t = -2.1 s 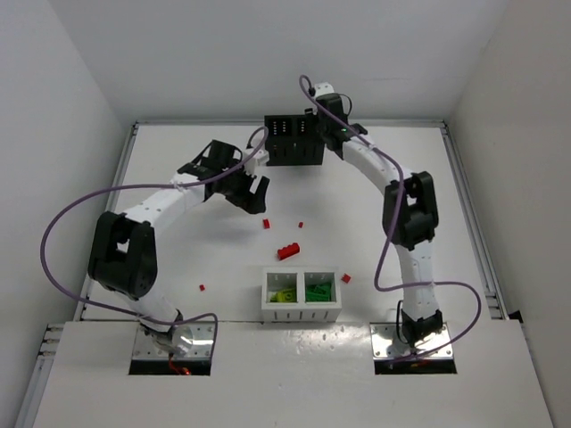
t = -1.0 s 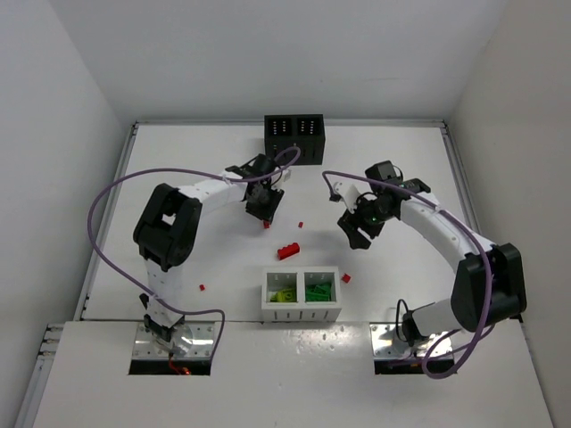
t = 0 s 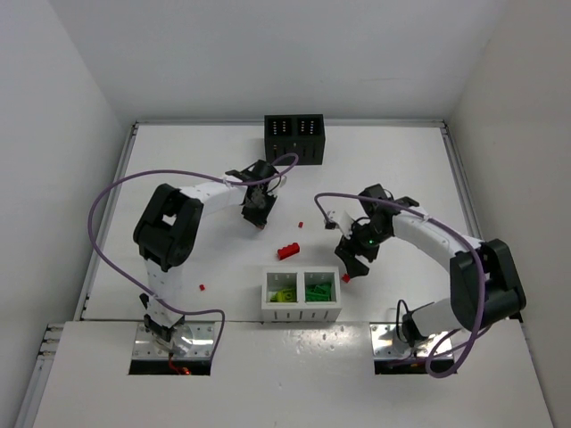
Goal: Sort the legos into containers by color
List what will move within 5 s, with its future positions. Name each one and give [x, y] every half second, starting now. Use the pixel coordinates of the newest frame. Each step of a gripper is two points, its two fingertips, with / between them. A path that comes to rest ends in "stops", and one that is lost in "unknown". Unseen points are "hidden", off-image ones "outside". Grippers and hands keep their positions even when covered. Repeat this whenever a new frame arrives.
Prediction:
small rectangular red lego: [261, 225] [261, 225] hidden hidden [269, 127] [273, 127] [275, 129] [274, 134] hidden hidden hidden
robot's left gripper: [259, 225]/[263, 227] [259, 225]/[262, 226] [258, 224]/[262, 226] [257, 224]/[261, 225] [258, 159]/[262, 160] [270, 137]/[273, 138] [273, 132]/[276, 133] [264, 122]/[284, 127] [198, 108]/[227, 108] [207, 165]/[232, 168] [248, 196]/[262, 208]
robot's right gripper: [349, 276]/[356, 255] [342, 281]/[349, 262] [345, 277]/[349, 267] [346, 271]/[348, 267] [343, 236]/[345, 232] [333, 184]/[337, 181] [326, 172]/[330, 170] [306, 134]/[310, 133] [287, 125]/[290, 124] [276, 125]/[285, 122] [290, 138]/[298, 135]

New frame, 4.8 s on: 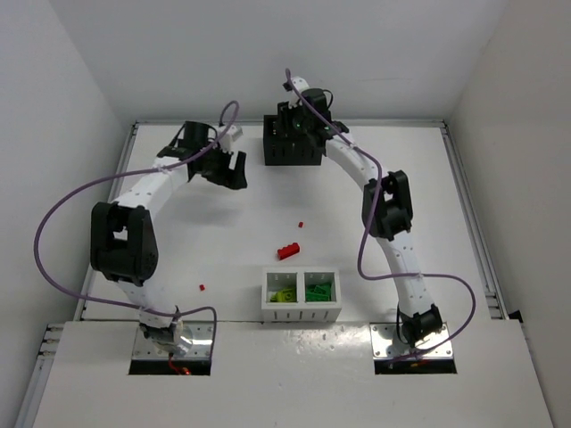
long red lego brick: [288, 251] [288, 251] [288, 251] [288, 251] [276, 233] [257, 214] [246, 204] [246, 204] [246, 204] [244, 202] [238, 199]
robot's left gripper: [228, 177]/[247, 185] [266, 217]/[275, 235] [280, 237]/[287, 256] [285, 243]/[292, 257] [274, 233]/[278, 238] [252, 213]/[257, 215] [245, 206]/[251, 208] [245, 206]/[251, 207] [245, 207]/[251, 208] [244, 205]/[250, 206] [240, 200]/[245, 201]
robot's right gripper: [276, 127]/[285, 123] [320, 146]/[336, 139] [346, 190]/[366, 183] [354, 196]/[373, 189] [349, 208]/[364, 199] [313, 225]/[319, 214] [299, 223]/[304, 213] [298, 227]/[302, 218] [300, 226]/[301, 222] [296, 215]/[298, 213] [276, 146]/[278, 144]

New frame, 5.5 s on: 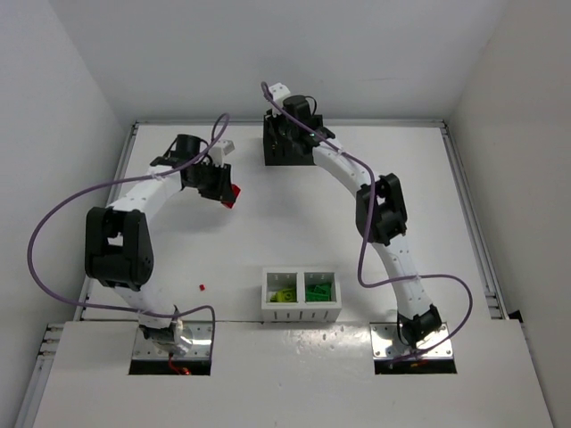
long red lego brick: [231, 196] [231, 195] [239, 155] [268, 126] [279, 124] [278, 130] stops
robot's left gripper: [230, 198]/[235, 199] [230, 198]/[236, 200] [238, 159]/[243, 160] [269, 125]/[274, 126] [276, 120]/[284, 121] [273, 119]/[289, 124] [261, 100]/[285, 110] [236, 153]/[254, 171] [197, 217]/[209, 232] [189, 264]/[196, 279] [198, 278]/[203, 290]
robot's right gripper: [272, 130]/[275, 129] [271, 125]/[279, 121] [280, 133]/[289, 129] [320, 170]/[331, 162] [329, 190]/[340, 180] [330, 199]/[342, 187] [332, 195]/[351, 181] [330, 209]/[347, 194] [324, 211]/[339, 198] stops

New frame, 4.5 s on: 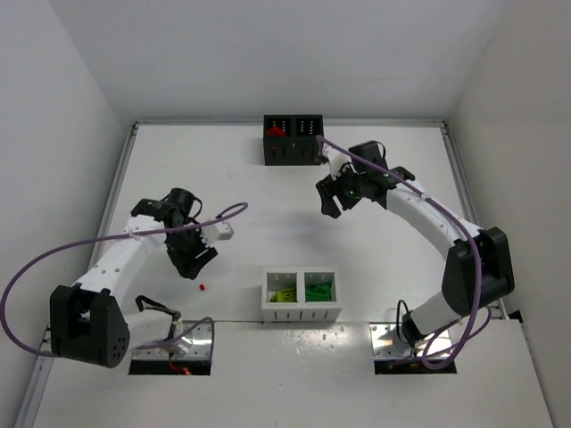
robot's left gripper: [188, 263]/[196, 278] [198, 278]/[203, 290] [196, 283]/[201, 294] [197, 287]/[203, 297] [197, 287]/[203, 297] [200, 286]/[204, 295] [200, 286]/[204, 293] [201, 286]/[203, 290] [231, 233]/[234, 237] [261, 163]/[264, 166] [267, 121]/[270, 123]
robot's right gripper: [323, 210]/[338, 197] [324, 214]/[340, 201] [326, 214]/[341, 200] [327, 214]/[342, 199] [328, 213]/[344, 199] [328, 213]/[344, 199] [329, 214]/[344, 199] [329, 214]/[344, 199] [329, 215]/[344, 200] [328, 210]/[345, 197] [331, 195]/[352, 181]

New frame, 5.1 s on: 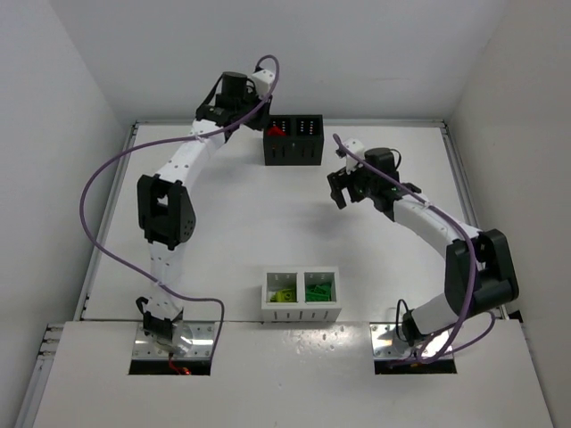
robot's left gripper: [267, 118]/[270, 120] [276, 124]/[279, 126] [280, 128]/[283, 131] [281, 128]/[284, 131] [278, 122]/[287, 132] [276, 121]/[288, 132] [268, 112]/[283, 121] [242, 126]/[248, 131] [238, 178]/[241, 185] [238, 202]/[239, 211] [232, 193]/[238, 200]
robot's right gripper: [332, 195]/[355, 180] [341, 210]/[363, 192] [341, 223]/[356, 199] [343, 223]/[354, 198] [343, 225]/[353, 200] [339, 218]/[351, 194] [338, 225]/[349, 201] [338, 221]/[340, 206] [350, 256]/[345, 240] [356, 263]/[350, 246] [345, 254]/[340, 237]

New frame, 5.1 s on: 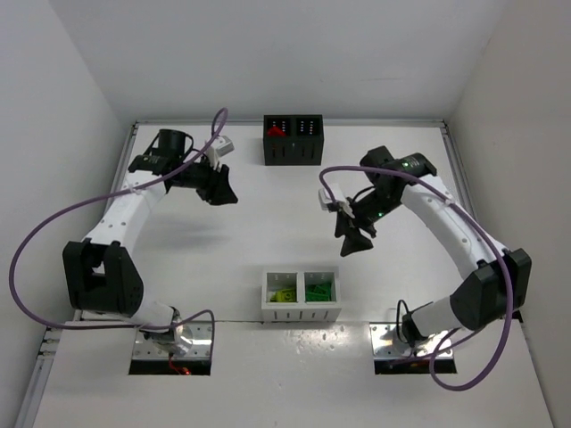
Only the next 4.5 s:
white two-compartment container: [301, 294] [301, 294] [301, 294] [301, 294] [299, 279] [298, 248] [300, 233] stops
robot's left gripper: [231, 192]/[238, 200] [225, 195]/[233, 202] [220, 198]/[229, 205] [219, 200]/[228, 207] [219, 199]/[229, 206] [220, 195]/[230, 202] [220, 192]/[231, 198] [220, 191]/[233, 198] [221, 175]/[234, 182] [218, 178]/[240, 187]
robot's right gripper: [341, 255]/[336, 238] [324, 273]/[319, 255] [315, 273]/[313, 257] [316, 278]/[316, 272] [317, 274]/[317, 268] [312, 232]/[312, 227] [316, 217]/[315, 212] [314, 224]/[314, 212] [310, 196]/[313, 173] [362, 195]/[387, 187]

